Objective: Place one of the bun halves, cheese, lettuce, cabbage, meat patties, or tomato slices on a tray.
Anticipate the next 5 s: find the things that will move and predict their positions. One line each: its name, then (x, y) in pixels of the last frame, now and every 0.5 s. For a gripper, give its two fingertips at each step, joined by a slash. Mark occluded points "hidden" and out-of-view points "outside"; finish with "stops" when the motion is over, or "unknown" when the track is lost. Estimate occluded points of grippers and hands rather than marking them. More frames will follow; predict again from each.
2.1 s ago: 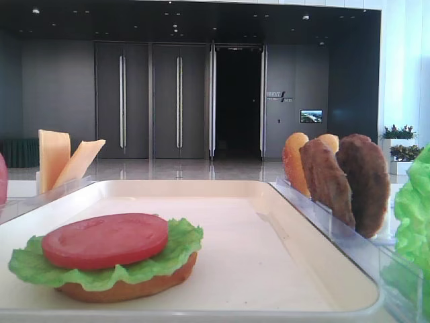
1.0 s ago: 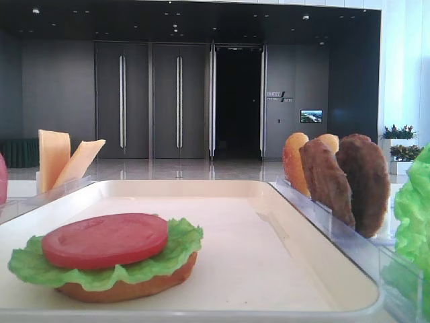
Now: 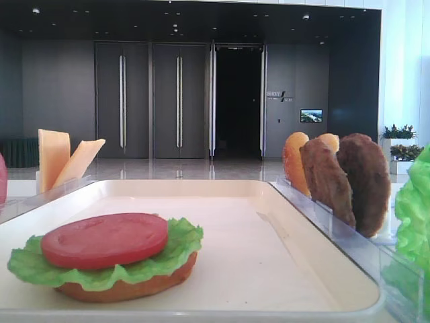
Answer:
robot's right gripper: outside outside outside (395, 1)/outside (357, 7)/(395, 15) (328, 11)/(371, 21) (314, 77)/(359, 83) (292, 104)/(334, 111) (290, 114)/(330, 120) (294, 116)/(334, 121) (296, 141)/(336, 145)

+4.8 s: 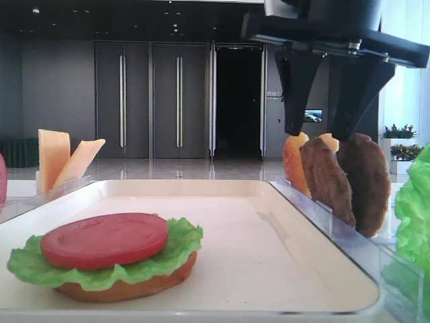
brown meat patty: (327, 186) (327, 186) (329, 186) (332, 186) (336, 179) (348, 131) (360, 84) (374, 68) (330, 53) (238, 41) hidden
robot's right gripper: (296, 139)/(336, 143) (298, 155)/(338, 158) (295, 164)/(334, 167) (303, 164)/(334, 165) (317, 165)/(332, 165) (323, 121)/(338, 121) (345, 42)/(360, 44) (358, 38)/(375, 41) (312, 14)/(332, 20) outside outside

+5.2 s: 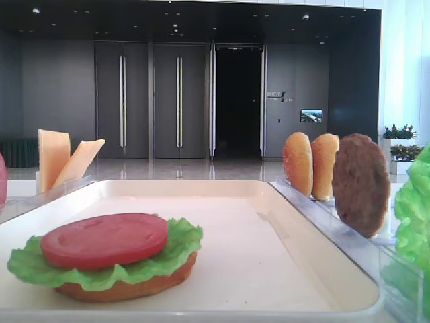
brown meat patty: hidden (21, 18) (43, 87) (66, 155) (90, 193) (96, 209) (96, 209) (97, 211) (100, 216) (101, 219) (100, 227)
robot's right gripper: outside (36, 7)/(48, 36) (97, 83)/(106, 104) (99, 131)/(107, 151) (121, 152)/(129, 171) (123, 167)/(131, 185) (123, 167)/(131, 185) (120, 160)/(134, 191) (117, 149)/(139, 199) (120, 150)/(143, 198) (141, 134)/(168, 172)

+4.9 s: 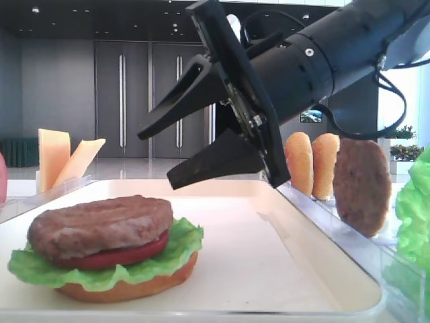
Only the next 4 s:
robot's right gripper: (138, 141)/(164, 180) (164, 75)/(191, 110) (324, 45)/(355, 68) outside stops

